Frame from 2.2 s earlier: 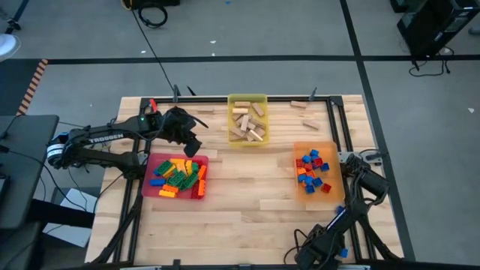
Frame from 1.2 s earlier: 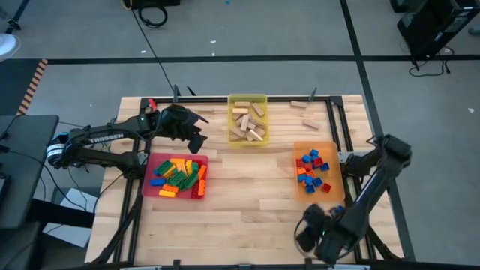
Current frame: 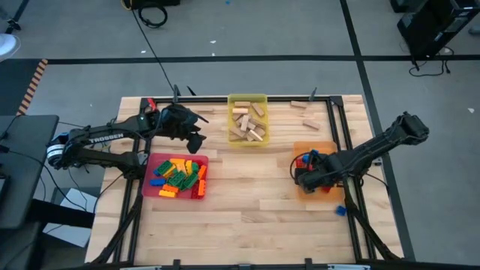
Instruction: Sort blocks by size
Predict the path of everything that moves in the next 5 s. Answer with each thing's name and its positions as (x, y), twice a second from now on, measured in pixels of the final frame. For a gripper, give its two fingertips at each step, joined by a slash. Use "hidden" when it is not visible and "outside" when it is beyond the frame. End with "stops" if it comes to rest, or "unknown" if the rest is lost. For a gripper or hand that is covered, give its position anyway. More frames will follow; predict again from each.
wooden block: (311, 124) (311, 124) (311, 124) (311, 124) (311, 124) (311, 123) (313, 123) (313, 122) hidden (260, 112) (260, 112)
robot's left gripper: (202, 130)/(207, 137) (201, 124)/(207, 131) (196, 106)/(204, 110) (195, 108)/(204, 112) (195, 108)/(203, 111) (194, 108)/(202, 111) (194, 108)/(202, 110) (194, 107)/(202, 110) (197, 102)/(205, 104) (196, 99)/(204, 103) (198, 98)/(210, 102)
robot's right gripper: (309, 182)/(319, 183) (301, 163)/(313, 165) (294, 113)/(305, 112) (283, 108)/(292, 103) (306, 123)/(312, 115) (310, 127)/(316, 119) (310, 129)/(315, 123) (311, 124)/(314, 120) (273, 96)/(277, 93) (245, 103)/(248, 100) (245, 108)/(249, 104)

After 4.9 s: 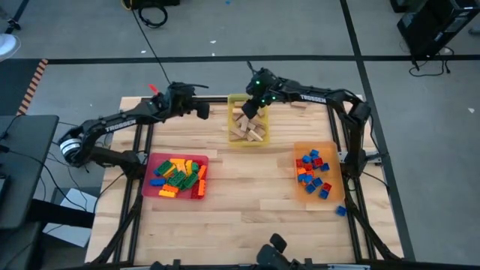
wooden block: (205, 110) (205, 110) (205, 110) hidden hidden hidden hidden (241, 103) stops
robot's left gripper: (196, 99)/(207, 104) (199, 99)/(211, 101) (206, 93)/(213, 102) (207, 99)/(207, 110) (206, 106)/(206, 116) (205, 110)/(206, 114) (219, 106)/(221, 110) (237, 102)/(239, 107) (240, 102)/(243, 110) (241, 89)/(245, 99) (233, 96)/(237, 105)
robot's right gripper: (244, 107)/(248, 104) (246, 109)/(250, 106) (247, 112)/(251, 109) (250, 114)/(254, 111) (250, 114)/(254, 110) (254, 113)/(258, 110) (271, 103)/(275, 99) (281, 111)/(285, 108) (280, 113)/(285, 110) (276, 103)/(281, 99) (277, 91)/(285, 85)

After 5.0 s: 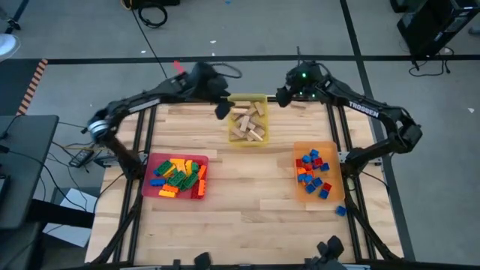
wooden block: (299, 104) (299, 104) (299, 105) (299, 106) (298, 110) (295, 114) hidden hidden (259, 116) (256, 120) (256, 120)
robot's left gripper: (233, 96)/(237, 105) (209, 102)/(214, 109) (211, 110)/(215, 118) (211, 113)/(216, 122) (212, 113)/(216, 121) (211, 115)/(215, 123) (201, 115)/(205, 124) (200, 114)/(205, 123) (196, 128)/(201, 137) (191, 146)/(193, 156) (189, 155)/(190, 165)
robot's right gripper: (277, 91)/(285, 85) (285, 98)/(296, 90) (290, 108)/(299, 99) (292, 112)/(301, 105) (290, 117)/(297, 112) (293, 121)/(296, 119) (279, 111)/(283, 108) (254, 126)/(257, 122) (255, 128)/(265, 119) (266, 123)/(277, 116) (283, 139)/(293, 133)

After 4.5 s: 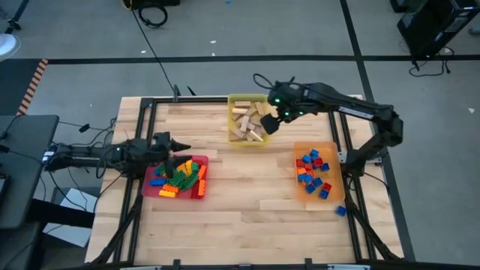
robot's left gripper: (191, 146)/(193, 156) (189, 155)/(190, 165) (186, 150)/(186, 162) stops
robot's right gripper: (266, 123)/(277, 116) (283, 139)/(293, 133) (287, 165)/(298, 159) (302, 201)/(312, 195) (321, 220)/(333, 212) (330, 236)/(341, 224) (338, 227)/(349, 218) (337, 220)/(346, 213) (335, 217)/(343, 210) (326, 221)/(333, 215) (310, 231)/(317, 225)

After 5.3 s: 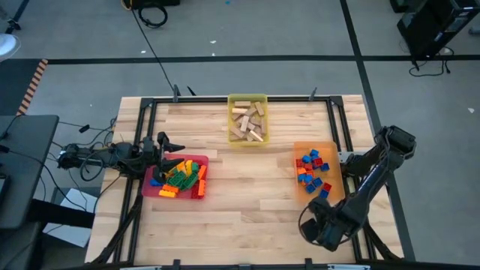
robot's right gripper: (312, 227)/(321, 222) (312, 229)/(328, 225) (310, 231)/(322, 228) (306, 226)/(312, 224) (317, 184)/(324, 183) (320, 186)/(336, 184) (316, 176)/(321, 175) (306, 170)/(308, 167) (286, 163)/(286, 162) (269, 171)/(269, 170) (285, 159)/(285, 158)

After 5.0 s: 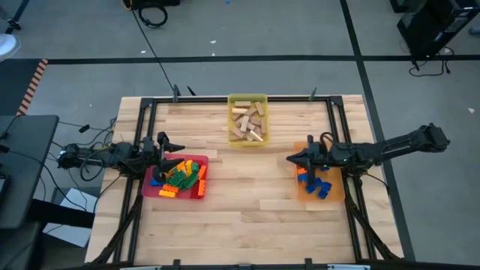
robot's right gripper: (285, 159)/(285, 158) (296, 156)/(296, 156) (300, 159)/(300, 159) (300, 157)/(300, 156) stops

